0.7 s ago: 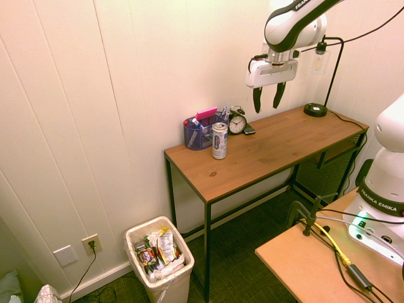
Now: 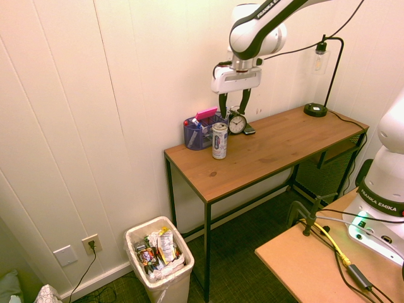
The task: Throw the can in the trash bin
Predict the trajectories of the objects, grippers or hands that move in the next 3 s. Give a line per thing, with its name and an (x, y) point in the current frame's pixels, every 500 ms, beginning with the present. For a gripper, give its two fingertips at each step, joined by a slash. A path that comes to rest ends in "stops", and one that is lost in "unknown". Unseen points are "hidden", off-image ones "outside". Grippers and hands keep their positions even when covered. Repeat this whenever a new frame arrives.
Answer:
silver drink can: (220, 141) (220, 141) (220, 141) (218, 141) (194, 141) (170, 141) (152, 141)
robot gripper: (224, 118)/(241, 114) (220, 124)/(236, 119) (216, 130)/(232, 125) (210, 136)/(226, 131) (187, 137)/(201, 131) (163, 139)/(176, 132) (146, 140)/(158, 133)

